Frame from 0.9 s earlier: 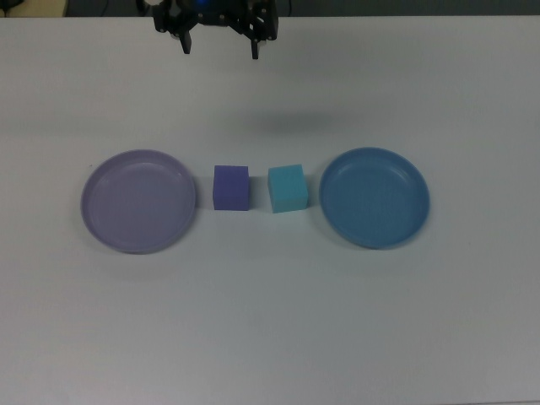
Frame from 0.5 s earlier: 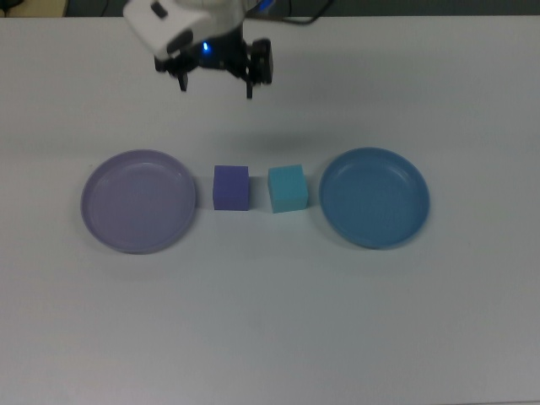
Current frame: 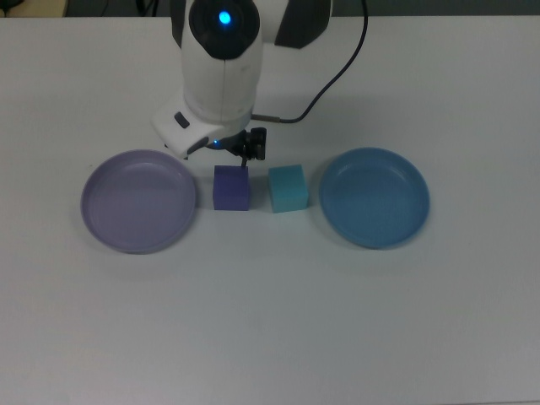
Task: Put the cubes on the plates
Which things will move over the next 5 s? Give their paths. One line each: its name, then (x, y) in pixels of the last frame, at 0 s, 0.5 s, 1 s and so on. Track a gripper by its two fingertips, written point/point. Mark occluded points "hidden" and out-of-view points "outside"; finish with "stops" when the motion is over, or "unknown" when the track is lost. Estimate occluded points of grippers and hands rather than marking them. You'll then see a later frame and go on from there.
purple cube: (231, 188) (231, 188) (235, 189) (224, 189) (229, 191) (162, 182) (120, 185) (114, 196) stops
gripper: (188, 154)/(240, 162) (190, 169)/(240, 176) (206, 178)/(254, 186) (205, 181)/(252, 191) (212, 185)/(244, 192) (158, 172)/(191, 184) (109, 168)/(140, 181) (105, 168)/(153, 186) (204, 156)/(256, 166) (242, 161)/(292, 168) (263, 169)/(311, 175)

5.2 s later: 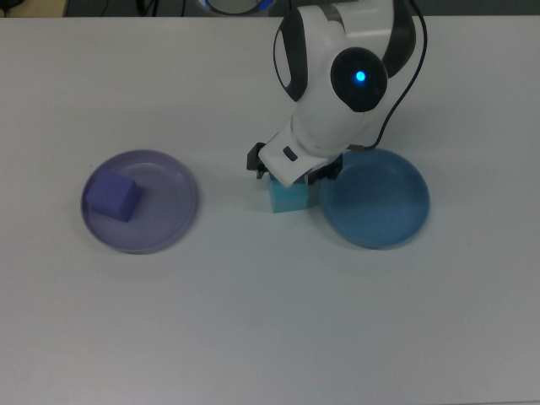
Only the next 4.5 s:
light blue cube: (288, 189) (294, 190) (313, 178) (345, 167) (350, 174) stops
gripper: (261, 176)/(308, 182) (271, 188)/(309, 195) (292, 176)/(324, 183) (335, 158)/(367, 163) (331, 158)/(377, 166) (317, 125)/(369, 133) (228, 84)/(286, 91) (170, 54)/(231, 58) (159, 42)/(221, 47) (155, 39)/(218, 43)

